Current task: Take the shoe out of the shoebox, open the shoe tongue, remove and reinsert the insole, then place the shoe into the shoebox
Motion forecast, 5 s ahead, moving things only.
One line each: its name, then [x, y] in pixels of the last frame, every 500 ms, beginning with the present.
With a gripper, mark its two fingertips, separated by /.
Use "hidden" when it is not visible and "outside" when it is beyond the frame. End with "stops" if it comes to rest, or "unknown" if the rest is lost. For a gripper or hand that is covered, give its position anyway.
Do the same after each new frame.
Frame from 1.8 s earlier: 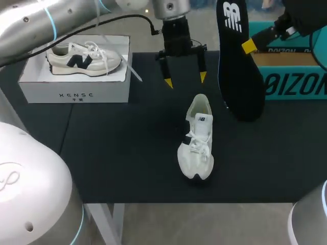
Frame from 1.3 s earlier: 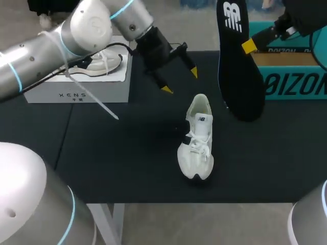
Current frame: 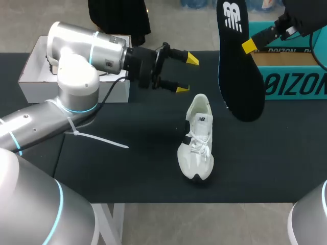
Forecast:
black and blue insole: [240, 59] [241, 59] [256, 63] [265, 87] [239, 86] [218, 87] [209, 85] [208, 82] [207, 82] [202, 88] [200, 90]
robot's left gripper: [197, 65]/[189, 88] [213, 65]/[205, 88] [214, 64]/[206, 87] [217, 65]/[210, 86] [214, 66]/[207, 87] [211, 67]/[204, 87] [213, 68]/[206, 89] [211, 73]/[206, 87] [208, 81]/[208, 82] [204, 85]/[203, 86] [201, 87]/[201, 88]
robot's right gripper: [244, 51]/[245, 51] [244, 51]/[245, 51] [260, 53]/[260, 53] [271, 75]/[271, 75] [246, 76]/[246, 76] [224, 76]/[224, 76] [213, 74]/[214, 74] [214, 70]/[214, 71] [211, 72]/[211, 72] [219, 68]/[227, 71] [238, 62]/[255, 58]

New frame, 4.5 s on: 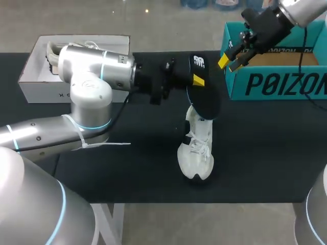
black and blue insole: [202, 88] [200, 90] [201, 93] [201, 94] [201, 83] [198, 81] [196, 76] [192, 71] [192, 70] [192, 81] [189, 89]
robot's left gripper: [204, 85]/[203, 86] [201, 87]/[201, 88] [201, 90]/[201, 91] [202, 90]/[202, 91] [203, 82]/[203, 83] [198, 82]/[198, 83] [197, 78]/[197, 79] [195, 74]/[195, 74] [193, 70]/[193, 70] [197, 77]/[197, 76] [191, 87]/[191, 86]
robot's right gripper: [219, 68]/[227, 71] [238, 62]/[255, 58] [239, 55]/[262, 43] stops

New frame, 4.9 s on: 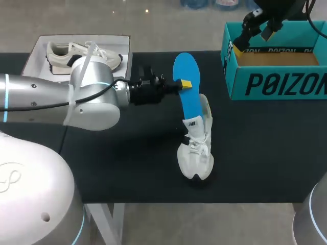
black and blue insole: [189, 88] [190, 90] [189, 85] [189, 85] [189, 85] [190, 84] [192, 83] [191, 89] [190, 96] [189, 101] [189, 102]
robot's left gripper: [190, 85]/[191, 85] [191, 86]/[192, 85] [190, 82]/[190, 81] [190, 83]/[190, 82] [190, 83]/[190, 82] [193, 87]/[193, 87] [193, 86]/[194, 87] [193, 88]/[194, 88] [196, 90]/[196, 91] [188, 100]/[188, 101] [188, 100]/[188, 101]

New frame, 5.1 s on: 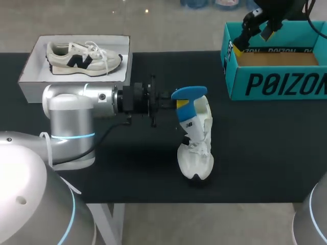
black and blue insole: [189, 103] [191, 101] [187, 107] [185, 106] [187, 91] [189, 82] stops
robot's left gripper: [188, 100]/[188, 101] [193, 98]/[193, 100] [184, 107]/[184, 108] [187, 101]/[187, 102] [191, 85]/[191, 86] [189, 78]/[189, 79] stops
robot's right gripper: [237, 55]/[261, 41] [237, 55]/[261, 41] [237, 55]/[261, 41] [237, 55]/[261, 41] [237, 55]/[262, 41] [237, 55]/[262, 41] [237, 55]/[262, 41] [248, 66]/[269, 61] [240, 77]/[253, 82] [231, 73]/[236, 80] [216, 71]/[220, 78]

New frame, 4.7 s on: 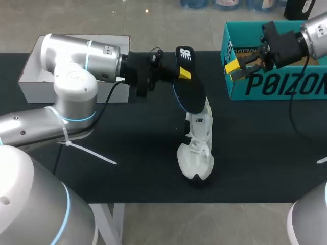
black and blue insole: [189, 82] [189, 82] [189, 82] [189, 82] [189, 81] [189, 80] [189, 80] [190, 78] [194, 78] [197, 77] [198, 77]
robot's left gripper: [190, 78]/[189, 79] [190, 78]/[189, 79] [190, 78]/[189, 79] [190, 78]/[189, 79] [190, 78]/[189, 79] [189, 78]/[189, 79] [189, 78]/[189, 79] [189, 63]/[184, 80] [168, 84]/[160, 111] [168, 80]/[157, 108] [168, 80]/[158, 108]
robot's right gripper: [227, 72]/[232, 79] [207, 71]/[211, 77] [191, 71]/[196, 78] [191, 74]/[195, 81] [194, 77]/[195, 79] [195, 78]/[195, 78] [194, 77]/[194, 78] [196, 77]/[196, 77] [203, 76]/[204, 76] stops

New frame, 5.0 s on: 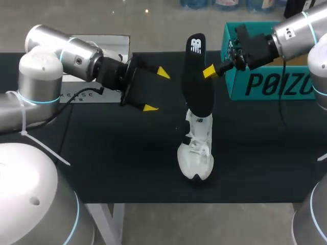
black and blue insole: [198, 77] [198, 77] [198, 77] [198, 77] [198, 77] [200, 75] [202, 72] [204, 81] [203, 85] [202, 98] [201, 107]
robot's left gripper: [168, 80]/[158, 108] [167, 82]/[156, 109] [146, 93]/[132, 119] [129, 93]/[113, 116] [119, 84]/[107, 106] stops
robot's right gripper: [204, 76]/[204, 76] [204, 76]/[204, 76] [204, 76]/[204, 76] [204, 76]/[204, 76] [204, 76]/[204, 76] [205, 75]/[206, 75] [208, 71]/[208, 71] [210, 83]/[210, 83] [209, 86]/[209, 86] [208, 98]/[208, 98] [208, 108]/[208, 108]

